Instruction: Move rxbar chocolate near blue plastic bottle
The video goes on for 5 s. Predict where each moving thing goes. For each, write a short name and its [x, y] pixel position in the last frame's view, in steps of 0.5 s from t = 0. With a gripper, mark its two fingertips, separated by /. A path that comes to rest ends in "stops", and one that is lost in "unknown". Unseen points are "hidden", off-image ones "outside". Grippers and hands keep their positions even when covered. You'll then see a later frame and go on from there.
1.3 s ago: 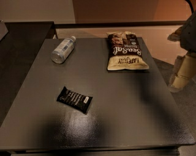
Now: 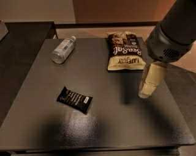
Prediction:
black rxbar chocolate bar: [75, 100] [75, 100] [75, 100] [75, 100] [75, 100] [75, 100] [74, 101] [74, 102] [73, 99] [72, 84] [71, 67]
robot gripper: [143, 96]/[144, 44] [124, 103]/[127, 54] [106, 110]/[110, 63] [91, 116]/[97, 70] [83, 118]/[89, 74] [75, 121]/[81, 78] [72, 118]/[77, 85] [72, 112]/[75, 96] [72, 106]/[74, 98] [71, 92]/[73, 84] [70, 73]/[72, 66]

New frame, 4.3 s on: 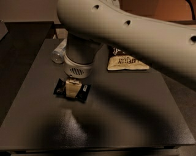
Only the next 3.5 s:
black rxbar chocolate bar: [72, 90] [72, 73] [74, 58] [77, 54] [79, 53] [80, 53] [81, 55] [82, 57]
robot gripper: [71, 97]/[73, 90] [71, 79]/[72, 72] [73, 64]/[75, 57] [77, 59]/[78, 53] [78, 57]/[80, 51] [79, 57]/[81, 51] [78, 60]/[82, 48] [77, 63]/[83, 44]

